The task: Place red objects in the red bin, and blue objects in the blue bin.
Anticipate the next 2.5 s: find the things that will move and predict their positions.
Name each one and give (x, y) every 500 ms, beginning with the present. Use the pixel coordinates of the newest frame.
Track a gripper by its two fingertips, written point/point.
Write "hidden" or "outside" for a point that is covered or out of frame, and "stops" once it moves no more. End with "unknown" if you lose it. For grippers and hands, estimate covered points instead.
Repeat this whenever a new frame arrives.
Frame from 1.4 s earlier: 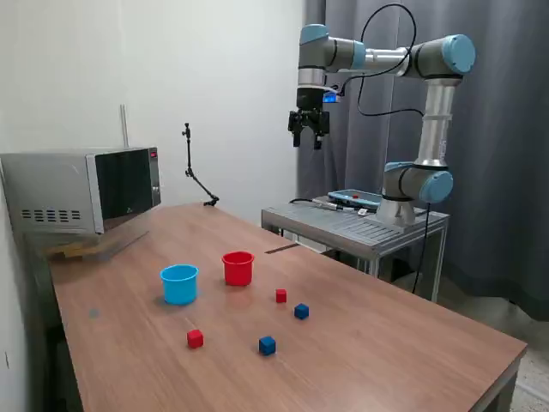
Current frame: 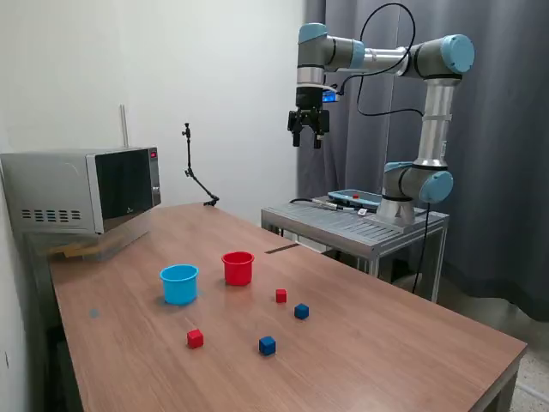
robot gripper: (297, 145)/(317, 148) (297, 145)/(317, 148) (294, 153)/(315, 153) (293, 162)/(316, 162) (293, 171)/(319, 172) (294, 181)/(323, 182)

